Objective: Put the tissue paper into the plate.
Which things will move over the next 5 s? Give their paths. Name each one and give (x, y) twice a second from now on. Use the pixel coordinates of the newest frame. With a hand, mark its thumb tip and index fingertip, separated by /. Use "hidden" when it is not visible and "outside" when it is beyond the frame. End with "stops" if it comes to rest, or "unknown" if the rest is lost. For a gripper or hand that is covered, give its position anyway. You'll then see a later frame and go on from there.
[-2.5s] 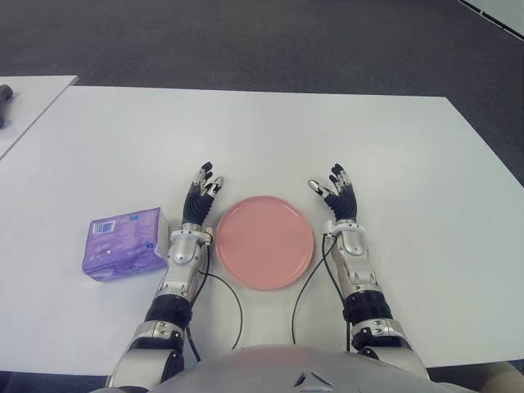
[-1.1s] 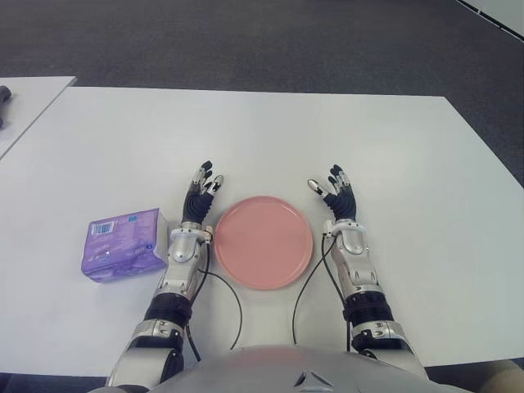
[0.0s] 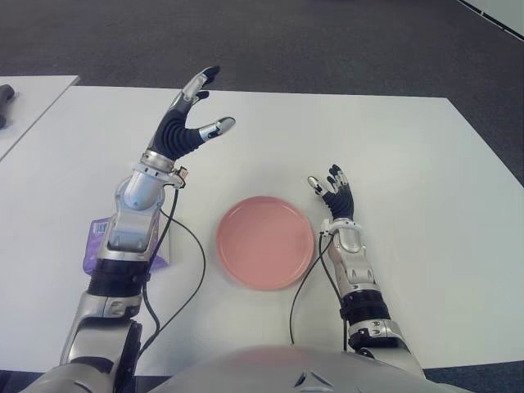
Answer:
left robot hand: (233, 121)/(218, 69) (244, 105)/(236, 33) (230, 143)/(239, 67) (187, 182)/(199, 114) (143, 220)/(159, 160) (117, 251)/(133, 194) (114, 274)/(129, 217) (122, 280)/(133, 223) (128, 279)/(136, 225) (130, 262)/(136, 209) (130, 249)/(135, 194)

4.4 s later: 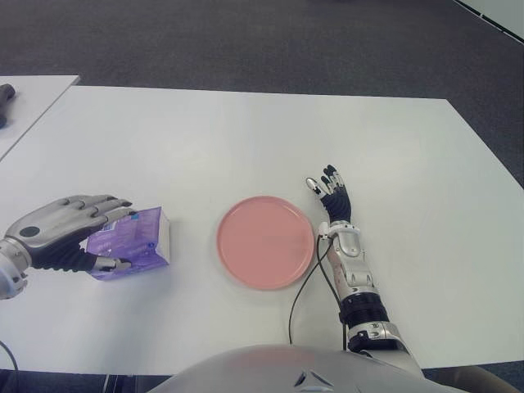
left robot hand: (130, 264)/(137, 212) (130, 251)/(135, 197) (129, 238)/(134, 182) (132, 240)/(137, 182) (135, 244)/(140, 189) (142, 255)/(149, 202) (147, 260)/(153, 210) (152, 262)/(159, 213) (157, 262)/(163, 214) (160, 261)/(161, 213) (159, 258)/(157, 211)

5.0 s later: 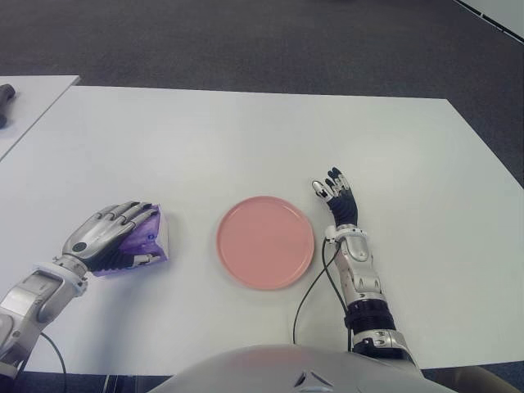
purple tissue pack: (126, 240) (120, 242) (113, 242) (110, 237) (108, 235) (108, 234) (112, 230) (116, 224) stops
left robot hand: (159, 258)/(157, 211) (150, 255)/(144, 209) (131, 255)/(118, 203) (128, 253)/(114, 200) (128, 253)/(115, 200) (130, 253)/(117, 200) (136, 248)/(121, 197) (143, 242)/(126, 192) (145, 242)/(130, 193) (144, 238)/(126, 198) (145, 232)/(123, 198)
right robot hand: (314, 183)/(334, 169) (317, 182)/(337, 168) (320, 180)/(339, 167) (322, 180)/(340, 166) (322, 180)/(341, 167) (323, 181)/(342, 168) stops

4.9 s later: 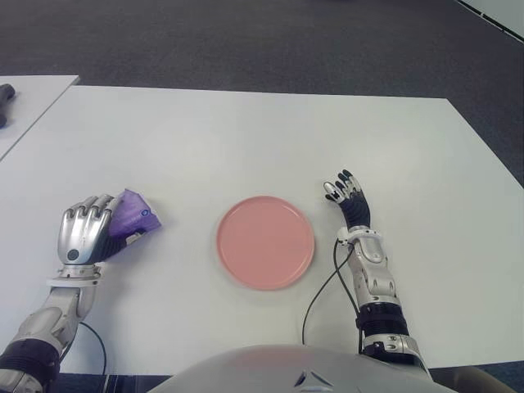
purple tissue pack: (115, 226) (122, 222) (134, 191) (168, 175) (215, 169) (262, 163) (287, 191) (285, 215) (281, 223) (276, 229) (272, 235)
left robot hand: (143, 233)/(121, 199) (151, 228)/(128, 195) (164, 196)/(138, 163) (196, 183)/(173, 146) (239, 182)/(224, 140) (283, 182)/(276, 134) (304, 214)/(308, 165) (301, 237)/(307, 190) (295, 244)/(303, 200) (290, 249)/(300, 207) (284, 254)/(296, 214)

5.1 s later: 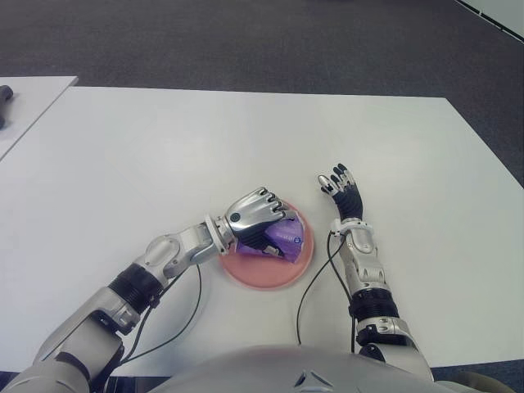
purple tissue pack: (271, 236) (268, 234) (266, 232) (263, 231) (261, 232) stops
left robot hand: (283, 255)/(296, 215) (281, 252)/(293, 215) (278, 250)/(294, 212) (279, 253)/(300, 208) (280, 257)/(303, 205) (280, 256)/(302, 203) (277, 245)/(296, 192) (277, 222)/(288, 167) (277, 200)/(283, 144) (255, 155)/(260, 99) (215, 110)/(204, 71)

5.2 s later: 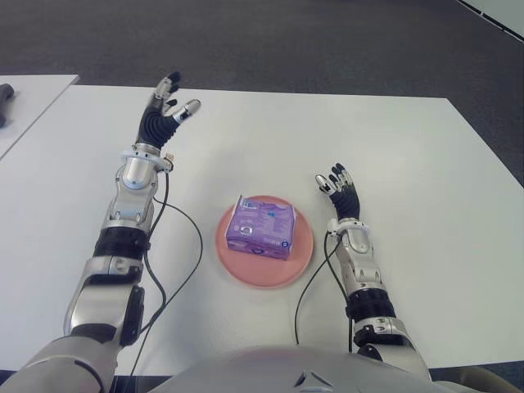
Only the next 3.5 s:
left robot hand: (199, 103)/(178, 75) (196, 119)/(171, 102) (204, 136)/(181, 120) (213, 153)/(190, 138) (218, 166)/(197, 152) (220, 174)/(199, 159) (221, 183)/(202, 166) (222, 188)/(203, 170)

